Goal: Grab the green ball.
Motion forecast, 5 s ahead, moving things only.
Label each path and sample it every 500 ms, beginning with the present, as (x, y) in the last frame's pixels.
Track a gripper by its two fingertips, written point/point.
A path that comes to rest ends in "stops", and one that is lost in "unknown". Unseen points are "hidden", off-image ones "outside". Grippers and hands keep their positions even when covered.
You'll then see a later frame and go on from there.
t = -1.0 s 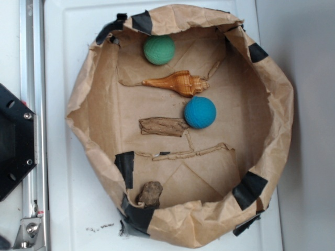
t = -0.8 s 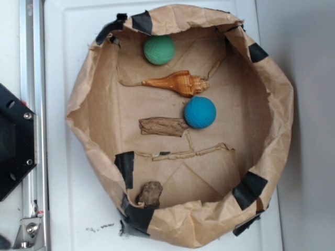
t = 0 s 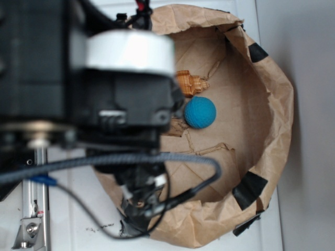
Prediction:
black robot gripper: (142, 187)/(137, 58) (182, 157)/(131, 65) (219, 123)/(141, 89) (222, 111)/(145, 87) (225, 99)/(149, 84) (224, 87)/(149, 81) (213, 75)/(136, 73) (206, 64)/(130, 65) (202, 55)/(128, 56) (199, 54)/(129, 52) (197, 54)/(129, 48)

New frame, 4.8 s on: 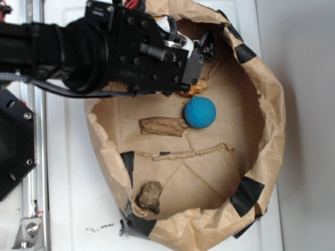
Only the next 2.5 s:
orange spiral seashell: (179, 84) (179, 84) (179, 84) (178, 87) (176, 92) (173, 97)
black robot gripper: (197, 54)/(129, 49) (196, 53)/(131, 47) (191, 54)/(137, 46) (179, 64)/(146, 54) (185, 86)/(161, 68) (180, 117)/(172, 89)

